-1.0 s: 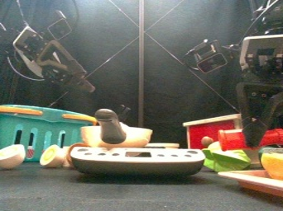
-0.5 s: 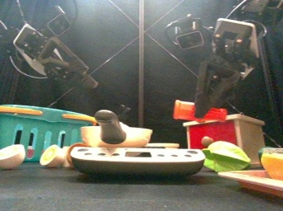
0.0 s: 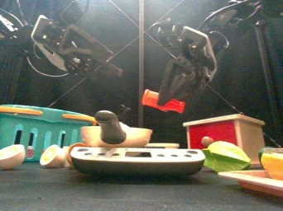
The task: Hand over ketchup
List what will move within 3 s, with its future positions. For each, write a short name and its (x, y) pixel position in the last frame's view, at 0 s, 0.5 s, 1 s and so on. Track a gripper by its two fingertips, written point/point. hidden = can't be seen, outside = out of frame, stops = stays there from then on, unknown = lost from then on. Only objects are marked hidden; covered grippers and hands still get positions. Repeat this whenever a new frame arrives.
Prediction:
red ketchup bottle: (163, 102) (147, 97) (145, 96) (145, 96) (144, 97) (144, 99) (144, 100)
left gripper: (112, 55)/(121, 74) (134, 67)/(135, 85) (137, 79)/(135, 93) (137, 92)/(135, 97) stops
right gripper: (160, 105)/(163, 104) (144, 100)/(147, 99) (141, 99)/(145, 98) (141, 99)/(145, 98) (141, 100)/(145, 100) (141, 102)/(146, 103) (141, 103)/(146, 104)

